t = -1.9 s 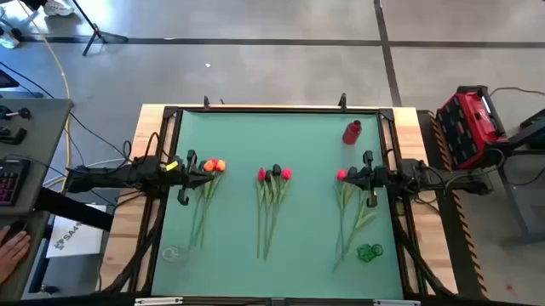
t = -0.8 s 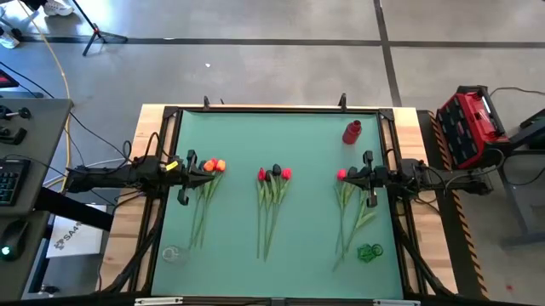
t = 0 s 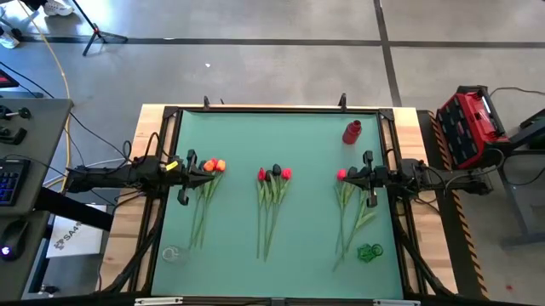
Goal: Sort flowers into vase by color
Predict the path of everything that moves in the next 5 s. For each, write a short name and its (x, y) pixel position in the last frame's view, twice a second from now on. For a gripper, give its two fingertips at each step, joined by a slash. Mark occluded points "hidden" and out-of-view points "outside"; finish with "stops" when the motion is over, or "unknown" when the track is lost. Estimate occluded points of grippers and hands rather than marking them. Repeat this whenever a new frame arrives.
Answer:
robot's left gripper: (214, 178)/(214, 178) (214, 175)/(214, 175) (214, 168)/(214, 168) (208, 157)/(208, 157) (210, 158)/(210, 158) (218, 158)/(219, 161) (219, 163)/(219, 167) (219, 165)/(219, 169) (219, 170)/(221, 174) (210, 183)/(214, 184) (205, 191)/(209, 192)
robot's right gripper: (343, 179)/(343, 179) (343, 179)/(343, 179) (343, 171)/(343, 171) (357, 155)/(357, 155) (366, 132)/(366, 132) (357, 127)/(357, 127) (331, 135)/(331, 135) (334, 134)/(342, 131) (329, 147)/(342, 146) stops

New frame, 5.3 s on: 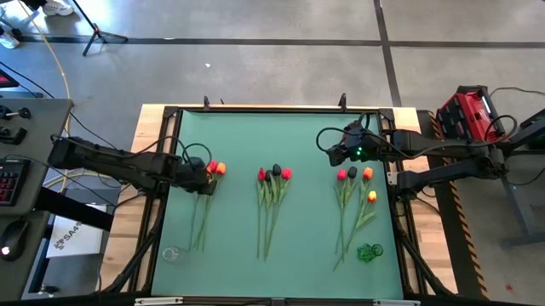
orange tulip: (204, 199) (204, 200) (204, 201) (208, 196) (212, 180) (216, 163) (206, 162) (171, 188) (152, 208) (152, 222) (152, 234)
orange tulip: (210, 197) (210, 197) (210, 198) (220, 202) stops
robot's left gripper: (205, 190)/(209, 190) (202, 202)/(206, 203) (206, 204)/(208, 204) (211, 199)/(211, 199) (227, 182)/(227, 182) (230, 164)/(230, 164) (211, 155)/(211, 155) (184, 200)/(184, 200) (156, 235)/(156, 235) (162, 248)/(162, 248) (164, 237)/(164, 237)
robot's right gripper: (327, 152)/(340, 148) (327, 153)/(339, 148) (327, 154)/(339, 148) (326, 155)/(338, 149) (318, 153)/(328, 147) (316, 156)/(327, 151) (313, 154)/(323, 151) (312, 155)/(321, 155) (295, 170)/(306, 170) (291, 172)/(300, 172) (290, 171)/(300, 170)

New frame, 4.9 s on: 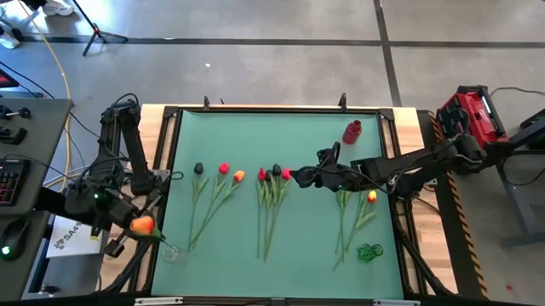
orange tulip: (152, 233) (155, 237) (147, 234) (146, 235) (152, 234) (159, 234) (160, 238) (159, 233) (158, 219) (158, 205) (161, 213)
robot's left gripper: (163, 240)/(163, 240) (164, 244)/(164, 244) (157, 242)/(157, 242) (156, 244)/(156, 244) (162, 242)/(162, 242) (168, 243)/(166, 247) (168, 239)/(164, 246) (166, 229)/(161, 235) (162, 213)/(156, 219) (166, 186)/(161, 192) (167, 200)/(162, 206)
robot's right gripper: (290, 171)/(300, 171) (289, 174)/(299, 172) (289, 176)/(299, 174) (289, 176)/(299, 174) (289, 180)/(298, 177) (289, 181)/(298, 177) (287, 180)/(297, 176) (287, 185)/(295, 180) (287, 188)/(295, 182) (287, 191)/(294, 184) (287, 198)/(294, 190)

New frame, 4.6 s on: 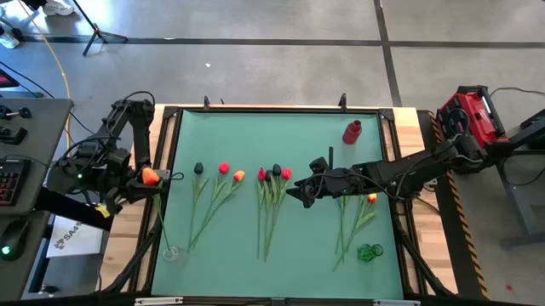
orange tulip: (158, 202) (162, 216) (183, 201) (198, 182) (204, 180) (199, 190) (186, 206) (174, 221) (167, 222) (162, 218) (165, 223)
robot's left gripper: (167, 184)/(162, 190) (168, 207)/(164, 213) (196, 190)/(194, 196) (202, 170)/(201, 175) (215, 159)/(216, 163) (208, 189)/(207, 189) (184, 219)/(184, 219) (181, 220)/(181, 220) (174, 215)/(174, 215) (170, 213)/(170, 214) (176, 218)/(176, 219)
robot's right gripper: (287, 191)/(294, 184) (287, 199)/(293, 191) (284, 197)/(289, 188) (284, 201)/(289, 192) (282, 197)/(285, 188) (284, 206)/(287, 196) (285, 208)/(286, 199) (286, 210)/(288, 201) (286, 210)/(289, 202) (286, 206)/(289, 199) (286, 203)/(289, 196)

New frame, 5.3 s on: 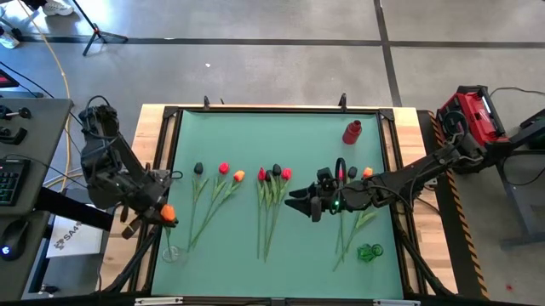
orange tulip: (168, 229) (166, 231) (163, 234) (163, 236) (160, 237) (157, 239) (158, 241) (156, 244) (157, 246) (159, 248) (164, 255)
robot's left gripper: (177, 224)/(176, 226) (171, 229)/(167, 235) (167, 232)/(162, 239) (169, 236)/(164, 243) (165, 234)/(160, 240) (156, 239)/(151, 244) (160, 239)/(155, 244) (162, 237)/(157, 243) (157, 240)/(149, 248) (157, 236)/(148, 242) (158, 234)/(149, 242)

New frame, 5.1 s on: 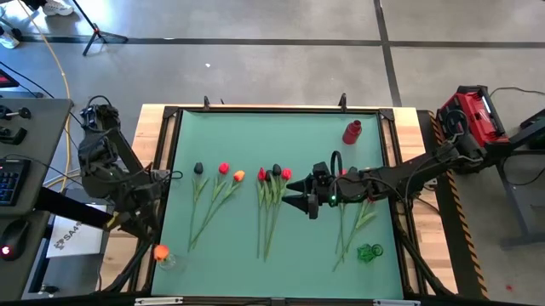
orange tulip: (220, 201) (220, 201) (220, 201) (220, 201) (220, 201) (220, 201) (221, 201) (221, 201) (222, 193) (222, 180) (219, 171)
robot's left gripper: (159, 231)/(150, 240) (177, 193)/(174, 203) (180, 169)/(183, 177) (184, 163)/(191, 171) (210, 165)/(218, 173) (229, 171)/(237, 179) (229, 176)/(236, 183) (232, 179)/(235, 182) (240, 180)/(240, 180) (241, 157)/(241, 157) (232, 148)/(232, 148)
robot's right gripper: (282, 198)/(287, 187) (282, 188)/(288, 181) (282, 181)/(289, 176) (288, 182)/(298, 179) (288, 186)/(298, 181) (292, 195)/(301, 190) stops

